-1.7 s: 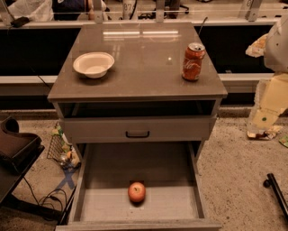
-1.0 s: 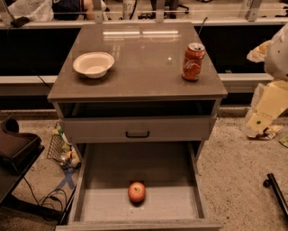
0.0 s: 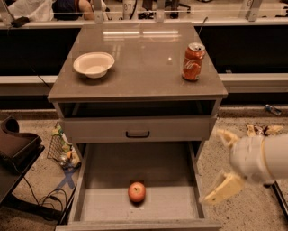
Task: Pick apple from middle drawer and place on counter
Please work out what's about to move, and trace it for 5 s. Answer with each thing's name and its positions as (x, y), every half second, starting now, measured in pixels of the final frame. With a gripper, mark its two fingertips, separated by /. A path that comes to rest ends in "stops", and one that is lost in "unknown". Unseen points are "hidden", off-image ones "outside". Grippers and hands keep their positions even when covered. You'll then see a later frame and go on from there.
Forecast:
robot gripper with yellow fingers: (201, 201)/(217, 131) (198, 207)/(219, 144) (191, 207)/(214, 148) (175, 205)/(198, 148) (153, 202)/(175, 152) (137, 202)/(160, 157) (132, 208)/(151, 163) (126, 213)/(142, 168) (125, 213)/(139, 169) (126, 210)/(138, 170) (127, 201)/(132, 179)

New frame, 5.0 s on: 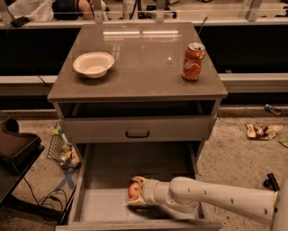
red apple: (137, 191) (136, 192) (136, 191) (137, 189) (150, 166) (164, 133) (164, 110) (159, 96) (152, 83) (169, 25) (171, 4)
robot gripper with yellow fingers: (127, 201)/(132, 179) (126, 202)/(131, 180) (127, 202)/(130, 179) (127, 202)/(130, 176) (137, 177)/(144, 151) (146, 140)/(160, 115) (143, 115)/(161, 91) (137, 102)/(158, 77) (130, 88)/(151, 65) (146, 31)/(166, 16) (150, 8)/(168, 0)

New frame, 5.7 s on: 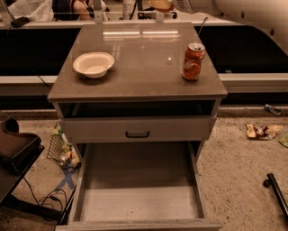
red apple: (164, 0) (141, 8) (121, 22) (117, 18) (117, 19) (120, 25) (125, 35) (129, 42) (130, 44) stops
robot gripper with yellow fingers: (145, 0)/(162, 0) (125, 7)/(139, 3) (104, 22)/(116, 11) (99, 17)/(113, 7) (100, 18)/(113, 8) (104, 23)/(117, 15) (109, 33)/(122, 24) (115, 41)/(127, 32) (116, 42)/(128, 34) (114, 44)/(129, 33) (109, 50)/(131, 28)

